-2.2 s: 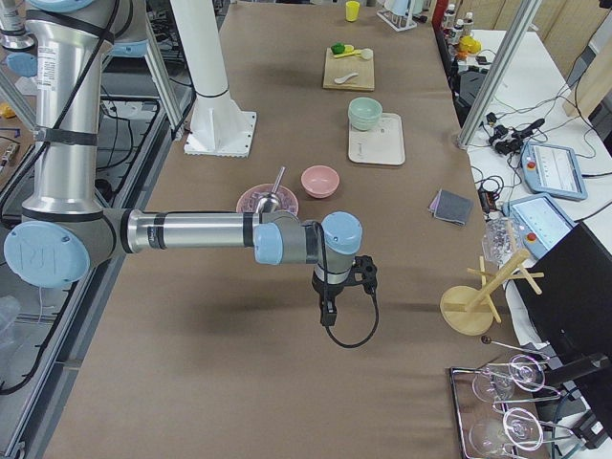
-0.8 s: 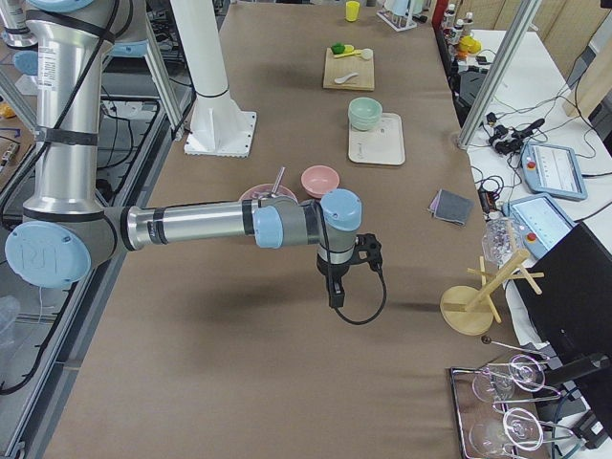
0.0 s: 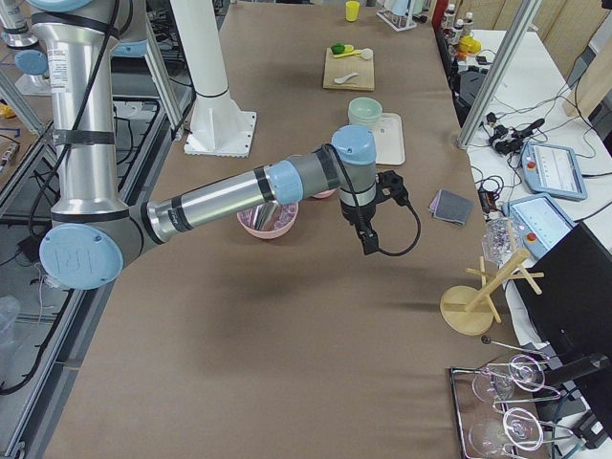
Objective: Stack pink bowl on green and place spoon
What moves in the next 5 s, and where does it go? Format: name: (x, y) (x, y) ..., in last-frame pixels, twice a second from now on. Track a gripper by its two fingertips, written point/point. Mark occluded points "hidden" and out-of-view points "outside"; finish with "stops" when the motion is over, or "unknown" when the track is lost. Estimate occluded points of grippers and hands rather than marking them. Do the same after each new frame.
small pink bowl: (320, 181) (320, 181) (320, 181) (320, 181) (321, 181) (325, 178) (329, 176) (349, 151) (366, 123) (373, 98) (370, 102)
robot's right gripper: (354, 226)/(368, 253) (354, 215)/(368, 241) (341, 176)/(352, 198) (331, 175)/(341, 194) (326, 184)/(334, 199) (328, 191)/(329, 193) (340, 185)/(340, 186) (361, 158)/(361, 159) (371, 119)/(371, 120) (370, 107)/(370, 108) (367, 111)/(367, 111)

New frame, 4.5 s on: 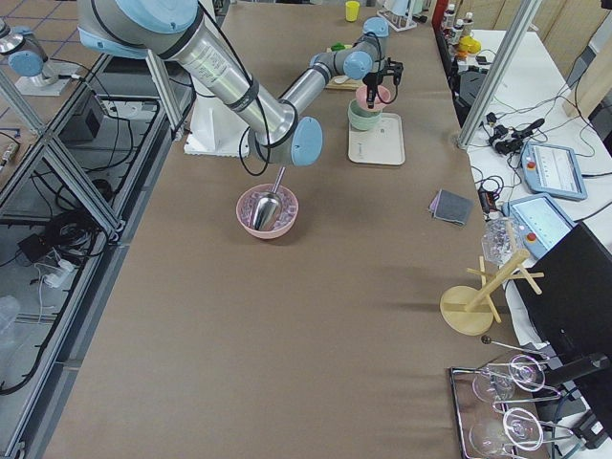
robot's left gripper: outside/(353, 0) outside/(353, 0) outside/(353, 0) outside/(353, 0) outside/(353, 0) outside/(355, 5) (353, 20)/(356, 26) (352, 48)/(358, 55) (348, 68)/(354, 75) (345, 76)/(349, 81) (345, 77)/(348, 82)
robot's right gripper: (370, 107)/(370, 108) (367, 111)/(367, 111) (366, 115)/(366, 116) (365, 116)/(365, 116) (366, 113)/(366, 118) (380, 115)/(380, 131) (399, 149)/(404, 168) (416, 178)/(422, 199) (400, 212)/(408, 236) (395, 219)/(404, 244) (395, 222)/(404, 246)

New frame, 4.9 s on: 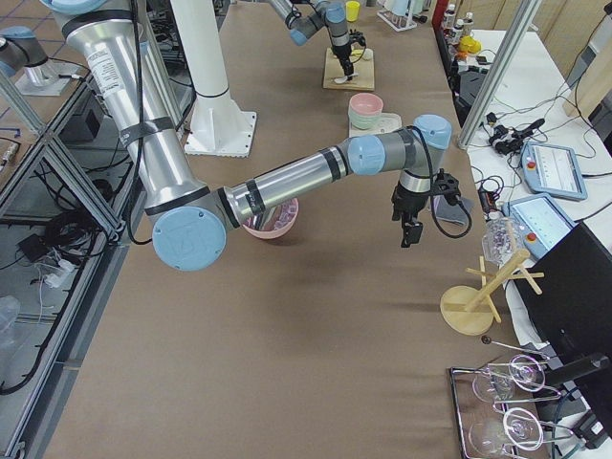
white spoon: (345, 77) (346, 77) (347, 78) (357, 82) (368, 87) (373, 92) (373, 97) (373, 102) stops
robot's left gripper: (345, 77)/(348, 82) (346, 79)/(347, 80) (349, 79)/(350, 81) (362, 79)/(363, 81) (373, 84)/(375, 86) (375, 96)/(377, 98) (371, 100)/(373, 102) (369, 102)/(371, 104) (367, 99)/(372, 106) (364, 85)/(369, 97) (365, 51)/(365, 64)
robot's right gripper: (396, 221)/(404, 246) (395, 223)/(403, 247) (390, 229)/(398, 254) (373, 245)/(379, 271) (359, 253)/(364, 280) (354, 254)/(358, 282) (353, 255)/(357, 283) (352, 257)/(355, 285) (350, 258)/(354, 286) (348, 262)/(351, 290) (344, 270)/(346, 300)

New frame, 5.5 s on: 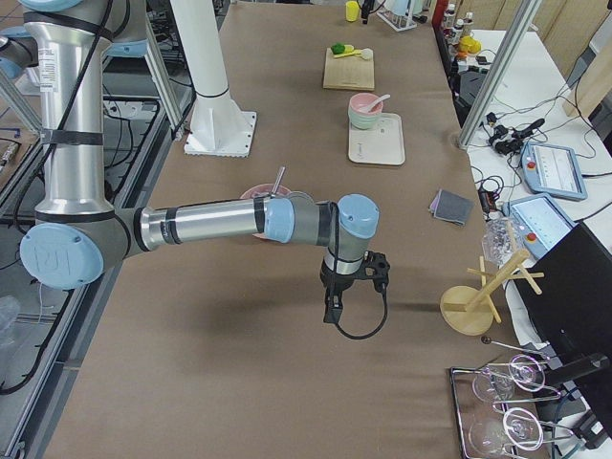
robot's left gripper: (368, 17)/(363, 29) outside/(353, 4) outside outside outside outside outside stops
robot's right gripper: (329, 287)/(330, 318) (315, 301)/(314, 333) (312, 303)/(311, 335) (314, 301)/(313, 334) (315, 300)/(315, 332) (315, 300)/(315, 332) (316, 299)/(315, 332) (316, 298)/(316, 331) (315, 299)/(315, 331) (314, 298)/(314, 330) (315, 292)/(315, 325)

